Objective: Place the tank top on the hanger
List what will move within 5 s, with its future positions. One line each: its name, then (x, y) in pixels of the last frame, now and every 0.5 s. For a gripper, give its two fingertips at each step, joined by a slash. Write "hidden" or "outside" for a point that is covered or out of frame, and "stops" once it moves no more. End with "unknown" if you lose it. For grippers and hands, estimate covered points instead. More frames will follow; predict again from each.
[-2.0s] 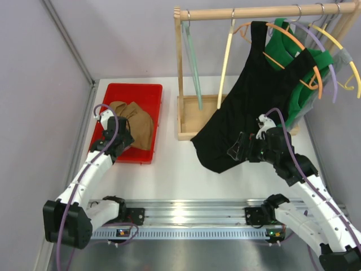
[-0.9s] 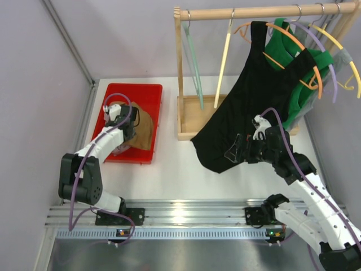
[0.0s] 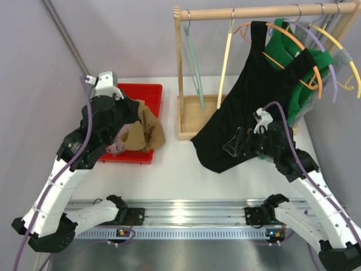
brown tank top: (143, 128) (151, 123) (164, 143) (167, 142) (172, 143) (174, 144) (176, 144) (211, 141) (207, 142) (199, 160) (195, 171)
robot's left gripper: (138, 102)/(138, 102) (145, 91)/(145, 91) (178, 118)/(178, 118) (187, 121)/(187, 121) (191, 122)/(191, 122) (193, 123)/(193, 123) (196, 122)/(196, 122) (188, 104)/(188, 104) (180, 98)/(180, 98) (180, 136)/(180, 136) (183, 165)/(188, 165)
robot's right gripper: (224, 146)/(241, 145) (209, 151)/(224, 147) (196, 162)/(209, 160) (187, 164)/(202, 165) (187, 165)/(202, 166) (191, 160)/(206, 163) (204, 156)/(204, 156) (240, 116)/(240, 116) (240, 105)/(240, 105) (228, 141)/(228, 141) (224, 174)/(226, 174)

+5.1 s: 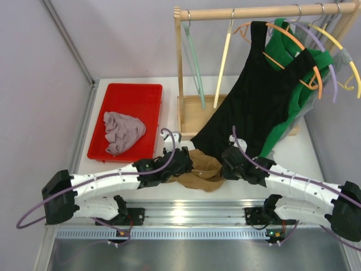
cream plastic hanger: (227, 59) (227, 59) (227, 59) (228, 59) (231, 59) (230, 56) (228, 56) (227, 55) (231, 54) (232, 52) (235, 52)
robot's left gripper: (182, 162)/(191, 162) (172, 149)/(182, 147) (174, 153)/(183, 152) stops
robot's right gripper: (221, 173)/(224, 173) (213, 164)/(227, 165) (231, 139)/(247, 141) (225, 62)/(248, 63) (219, 75)/(232, 74) (229, 77)/(241, 76) (232, 72)/(237, 71) (232, 73)/(235, 73) (236, 70)/(238, 70) (235, 69)/(238, 68) (238, 66)/(240, 66)

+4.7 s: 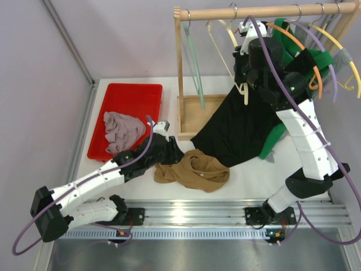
cream plastic hanger: (232, 52) (238, 52) (238, 79) (238, 106) (238, 134) (238, 136) (238, 136) (238, 143) (237, 156) (233, 165) (229, 169)
robot's left gripper: (177, 155)/(183, 155) (176, 154)/(183, 154) (176, 155)/(183, 154) (180, 156)/(187, 156) (184, 157)/(190, 158) (186, 160)/(193, 162) (189, 158)/(195, 161) (186, 156)/(186, 156) (180, 148)/(180, 148) (177, 150)/(177, 150) (179, 152)/(179, 152)
robot's right gripper: (236, 67)/(238, 66) (242, 65)/(244, 65) (248, 85)/(250, 85) (249, 141)/(251, 141) (248, 149)/(249, 149) (247, 150)/(249, 150) (247, 151)/(249, 150) (247, 154)/(249, 154) (249, 168)/(250, 168) (246, 178)/(247, 177) (240, 180)/(242, 179)

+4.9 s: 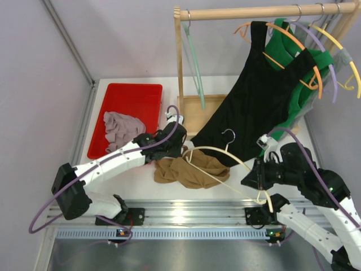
cream plastic hanger: (230, 169) (223, 168) (215, 165) (206, 166) (198, 164) (196, 165) (194, 164) (194, 164) (194, 164) (193, 165) (191, 166)
robot's left gripper: (178, 151)/(178, 151) (177, 153)/(177, 153) (173, 152)/(173, 152) (168, 149)/(168, 149) (170, 151)/(170, 151) (166, 150)/(173, 151) (180, 146)/(190, 149) (188, 144)/(197, 147) (194, 146)/(194, 146) stops
robot's right gripper: (241, 181)/(243, 180) (233, 179)/(234, 178) (226, 177)/(227, 176) (219, 178)/(220, 178) (211, 175)/(212, 174) (207, 177)/(208, 176) (205, 176)/(206, 176) (205, 176)/(206, 175) (205, 176)/(206, 175) (209, 167)/(218, 163) (219, 167)/(226, 167)

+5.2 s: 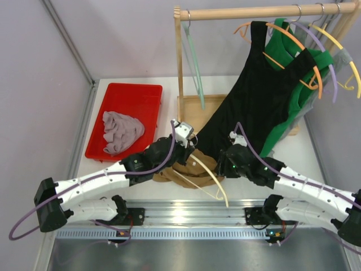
brown tank top: (187, 168) (187, 168) (187, 167) (187, 167) (188, 167) (189, 168) (190, 168) (191, 168) (196, 168) (197, 170) (193, 168)
cream plastic hanger: (190, 166) (189, 166) (183, 160) (180, 157) (179, 156) (177, 155) (177, 154) (176, 154) (182, 157) (184, 159) (186, 158)
robot's left gripper: (193, 148)/(193, 148) (192, 148)/(192, 148) (183, 140)/(183, 140) (177, 137)/(177, 137) (175, 136)/(175, 136) (173, 135)/(173, 135) (173, 136)/(173, 136) (174, 136)/(174, 136) (181, 137)/(181, 137) (183, 139)/(183, 139) (184, 137)/(184, 137)
robot's right gripper: (215, 170)/(223, 170) (217, 173)/(218, 173) (222, 173)/(222, 173) (225, 175)/(226, 175) (227, 170)/(227, 170) (231, 173)/(231, 173) (230, 169)/(230, 169) (221, 158)/(221, 158) (213, 149)/(213, 149) (215, 146)/(224, 145) (213, 163)/(225, 155)

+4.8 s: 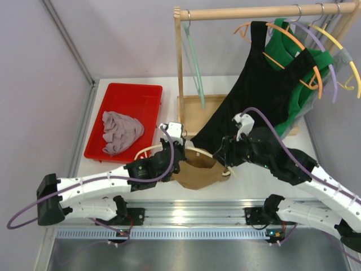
brown tank top: (196, 169) (190, 167) (190, 166) (194, 163) (211, 151) (224, 132) (233, 111) (238, 101) (238, 97) stops
cream plastic hanger: (185, 159) (187, 158) (188, 156) (206, 151) (230, 129) (245, 98) (249, 70) (254, 57) (255, 53) stops
robot's left gripper: (184, 139)/(184, 139) (185, 137)/(185, 137) (187, 134)/(187, 134) (184, 127)/(193, 129) (172, 119)/(181, 122) (168, 115)/(176, 117) (166, 115)/(173, 117) (165, 114)/(172, 117) (166, 115)/(173, 118) stops
robot's right gripper: (214, 155)/(225, 150) (212, 164)/(221, 155) (211, 164)/(213, 162) (221, 161)/(223, 160) (245, 149)/(247, 148) (251, 109)/(254, 109) (259, 86)/(262, 85) (267, 71)/(271, 70) (267, 65)/(271, 64) (262, 70)/(266, 70) (260, 73)/(282, 72)

